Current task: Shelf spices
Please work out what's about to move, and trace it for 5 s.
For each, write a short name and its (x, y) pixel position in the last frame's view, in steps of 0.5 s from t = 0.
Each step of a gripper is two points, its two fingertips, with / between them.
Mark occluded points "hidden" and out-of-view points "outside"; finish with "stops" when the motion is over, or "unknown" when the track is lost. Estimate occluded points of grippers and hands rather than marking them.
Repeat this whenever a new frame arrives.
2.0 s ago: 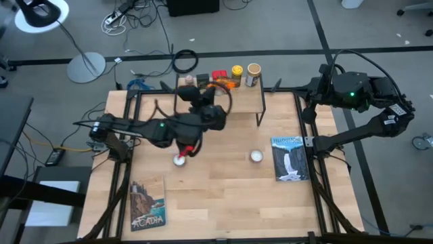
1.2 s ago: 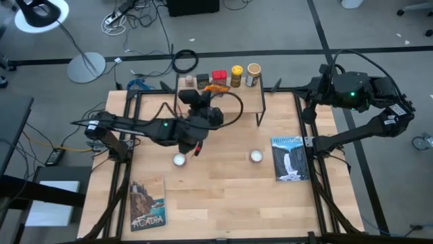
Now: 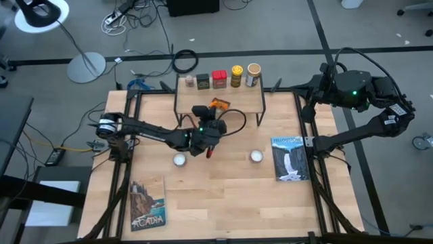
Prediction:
robot's left gripper: (215, 106)/(215, 106) (216, 106)/(216, 106) (216, 106)/(216, 106) (217, 107)/(217, 107) (219, 108)/(219, 109) (219, 109)/(221, 112) (220, 109)/(224, 115) (213, 102)/(219, 108) (210, 101)/(212, 104) (214, 104)/(216, 106) (217, 105)/(220, 106)
robot's right gripper: (290, 89)/(290, 89) (289, 89)/(289, 89) (289, 89)/(289, 89) (289, 89)/(289, 89) (289, 89)/(289, 89) (289, 89)/(290, 89) (289, 89)/(289, 89) (286, 93)/(286, 93) (282, 94)/(282, 94) stops

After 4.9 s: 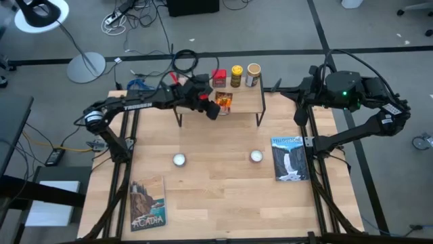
robot's left gripper: (218, 107)/(220, 109) (213, 100)/(217, 101) (210, 98)/(218, 100) (214, 103)/(221, 104) (214, 104)/(220, 105) (215, 108)/(220, 109) (216, 108)/(219, 108) (217, 107)/(217, 107) (220, 104)/(220, 104) (223, 102)/(223, 102) (228, 99)/(228, 99)
robot's right gripper: (281, 93)/(281, 93) (280, 95)/(280, 95) (280, 96)/(280, 96) (280, 97)/(280, 97) (280, 97)/(280, 97) (280, 97)/(280, 97) (280, 97)/(280, 97) (280, 97)/(280, 97) (280, 97)/(280, 97) (280, 97)/(280, 97) (267, 107)/(267, 107)

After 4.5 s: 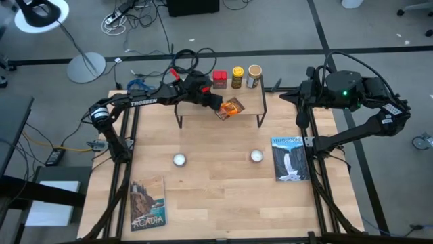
robot's left gripper: (223, 102)/(223, 102) (228, 99)/(228, 99) (222, 88)/(222, 88) (206, 83)/(206, 83) (188, 83)/(188, 83) (179, 85)/(178, 85) (177, 84)/(177, 84) (178, 85)/(178, 85) (178, 85)/(178, 85) (175, 84)/(175, 84) (173, 84)/(173, 84)
robot's right gripper: (280, 97)/(280, 97) (267, 107)/(267, 107) (244, 123)/(243, 117) (233, 126)/(233, 122) (237, 124)/(238, 116) (231, 123)/(232, 118) (227, 120)/(227, 118) (228, 118)/(228, 118) (228, 119)/(228, 119) (227, 122)/(227, 119) (227, 120)/(229, 113)

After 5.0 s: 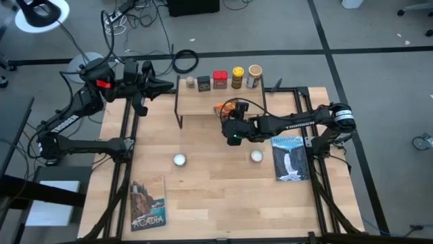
robot's right gripper: (227, 120)/(229, 113) (228, 118)/(229, 112) (224, 117)/(224, 114) (222, 115)/(222, 115) (220, 120)/(221, 118) (222, 114)/(223, 109) (223, 110)/(224, 106) (224, 108)/(224, 108) (227, 108)/(227, 108) (225, 105)/(225, 105) (227, 95)/(227, 95)

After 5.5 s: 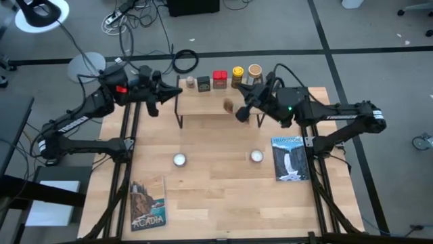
orange spice packet: (229, 106) (236, 134) (241, 150) (241, 150) (242, 150) (242, 150) (242, 150) (242, 151) (244, 152) (250, 150) (257, 146)
robot's left gripper: (182, 89)/(182, 90) (191, 107)/(191, 107) (214, 138)/(214, 144) (229, 148)/(233, 152) (228, 146)/(235, 150) (227, 148)/(234, 153) (229, 148)/(236, 152) (232, 153)/(239, 156) (236, 154)/(238, 155) (244, 154)/(244, 154) (251, 151)/(251, 151)
robot's right gripper: (235, 84)/(235, 84) (232, 100)/(232, 100) (236, 109)/(237, 106) (255, 107)/(257, 100) (259, 118)/(261, 110) (260, 124)/(261, 116) stops

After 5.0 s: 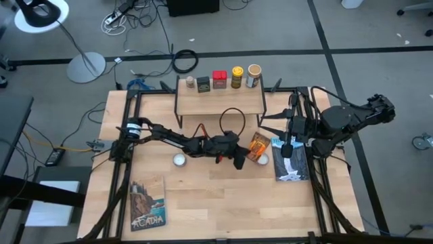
orange spice packet: (257, 146) (249, 117) (223, 83) (199, 72) (192, 78) (192, 80) (191, 78) (191, 78) (192, 78) (193, 78) (191, 86)
small pink salt shaker: (190, 83) (190, 83) (190, 83) hidden hidden hidden hidden hidden hidden hidden (183, 77)
robot's left gripper: (251, 151)/(251, 151) (246, 127)/(246, 128) (209, 81)/(209, 81) (194, 76)/(194, 76) (191, 87)/(191, 87) (190, 87)/(190, 87) (189, 85)/(189, 85) (189, 85)/(189, 85) (191, 85)/(191, 85) stops

